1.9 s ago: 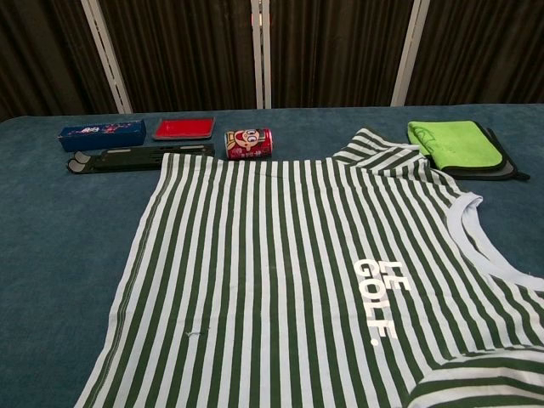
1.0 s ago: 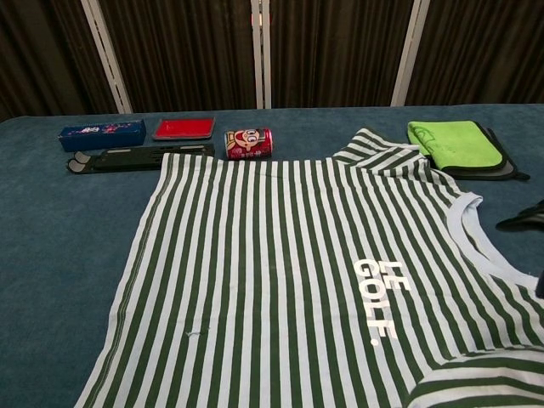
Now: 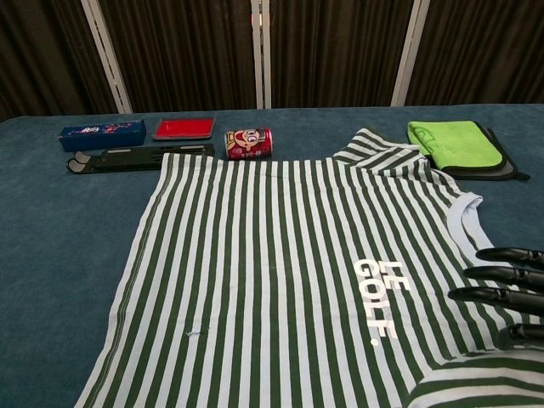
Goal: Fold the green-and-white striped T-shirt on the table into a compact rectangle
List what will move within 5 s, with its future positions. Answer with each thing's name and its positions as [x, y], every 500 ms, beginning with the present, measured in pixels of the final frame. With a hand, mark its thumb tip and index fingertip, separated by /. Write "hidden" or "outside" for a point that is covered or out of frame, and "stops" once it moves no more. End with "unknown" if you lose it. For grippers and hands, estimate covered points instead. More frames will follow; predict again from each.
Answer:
left robot hand: outside outside outside [0, 285]/[32, 244] [7, 383]/[60, 335] [43, 406]/[81, 397] [65, 406]/[92, 406] [73, 406]/[99, 406] [76, 406]/[100, 406] [70, 406]/[91, 406] [71, 406]/[90, 402]
right robot hand: [542, 391]/[502, 348] [542, 382]/[496, 346] [542, 364]/[499, 322] [542, 358]/[520, 336] [542, 354]/[531, 338] [542, 351]/[536, 335] [542, 348]/[537, 333] [542, 345]/[538, 330] stops

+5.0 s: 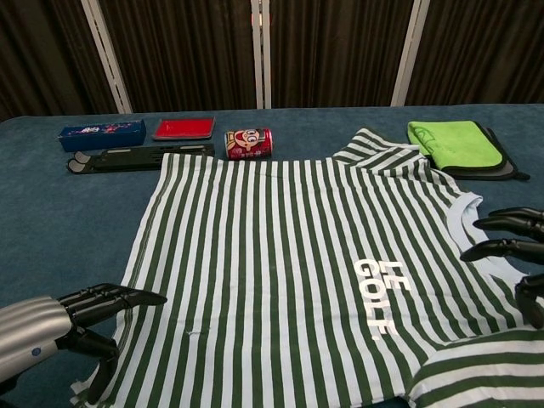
green-and-white striped T-shirt: [309, 286] [303, 290] [295, 299] [291, 311] [288, 322] [285, 327] [284, 330] [285, 331] [281, 320] [291, 286] [293, 272]
left robot hand: [71, 406]/[90, 402] [47, 406]/[66, 403] [21, 406]/[41, 406] [8, 406]/[15, 406] [0, 406]/[0, 406] [0, 406]/[0, 406] [0, 406]/[0, 406] [0, 406]/[0, 406] [22, 331]/[23, 320] [88, 237]/[88, 225] [116, 216]/[115, 206]
right robot hand: [542, 343]/[540, 328] [542, 363]/[534, 350] [542, 400]/[542, 385] [542, 405]/[542, 399] [542, 406]/[542, 406] [542, 406]/[542, 406] [542, 406]/[542, 406] [542, 406]/[542, 406] [532, 334]/[524, 324] [496, 252]/[459, 235] [469, 229]/[441, 215]

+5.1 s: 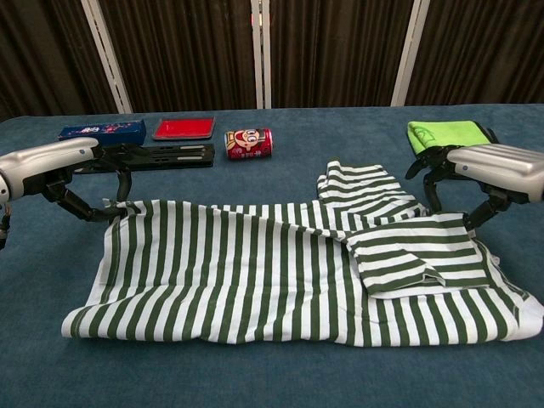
green-and-white striped T-shirt: [293, 269] [291, 263] [289, 259] stops
left robot hand: [122, 212]/[121, 202] [132, 207]/[129, 198] [137, 203]/[133, 196] [140, 205]/[138, 199] [140, 202]/[142, 194] [133, 202]/[149, 182] [97, 195]/[110, 139] [23, 173]/[32, 86] outside outside outside
right robot hand: [464, 224]/[437, 212] [450, 211]/[424, 199] [443, 204]/[419, 192] [438, 203]/[415, 193] [435, 194]/[412, 184] [439, 198]/[413, 180] [451, 205]/[412, 147] [480, 190]/[432, 115] [416, 167]/[385, 123] [361, 167]/[348, 147] [347, 176]/[337, 161]

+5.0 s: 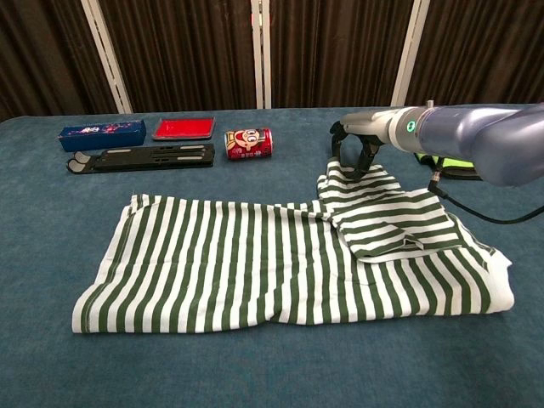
right robot hand: [347, 176]/[337, 161] [344, 180]/[340, 167] [344, 177]/[341, 165] [347, 174]/[345, 163] [351, 180]/[348, 166] [361, 181]/[357, 169] [375, 195]/[371, 179] [389, 219]/[382, 200] [409, 250]/[361, 189] [390, 193]/[346, 171] [361, 163]/[342, 178]

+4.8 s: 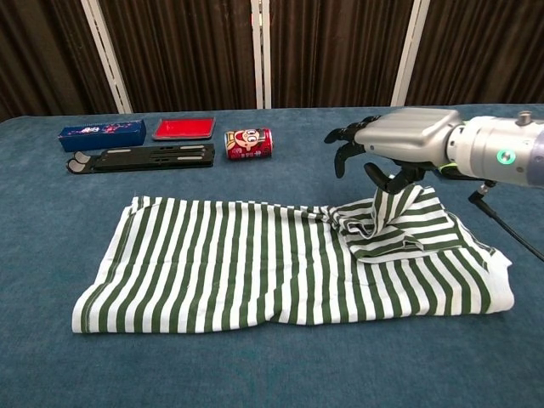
left robot hand: outside outside outside outside outside outside outside outside [34, 223]/[77, 165] [78, 257]/[121, 219] [93, 266]/[131, 235]
right robot hand: [367, 166]/[339, 177] [351, 158]/[345, 179] [371, 156]/[371, 178] [381, 161]/[381, 182] [394, 170]/[392, 188] [427, 188]/[434, 212] [445, 189]/[447, 214] outside outside outside outside

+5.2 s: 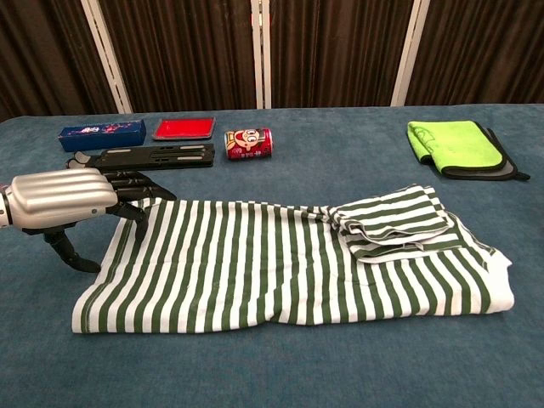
green-and-white striped T-shirt: [286, 261] [286, 261] [286, 260] [287, 259] [274, 260] [205, 265] [109, 266] [83, 262] [132, 255] [174, 262] [181, 265]
left robot hand: [101, 269]/[139, 241] [112, 271]/[140, 252] [117, 261]/[144, 249] [121, 254]/[138, 245] [102, 253]/[119, 244] [31, 250]/[48, 238] [0, 242]/[0, 231] outside [69, 174]/[90, 178] [192, 214]/[211, 202] [235, 231]/[252, 218]

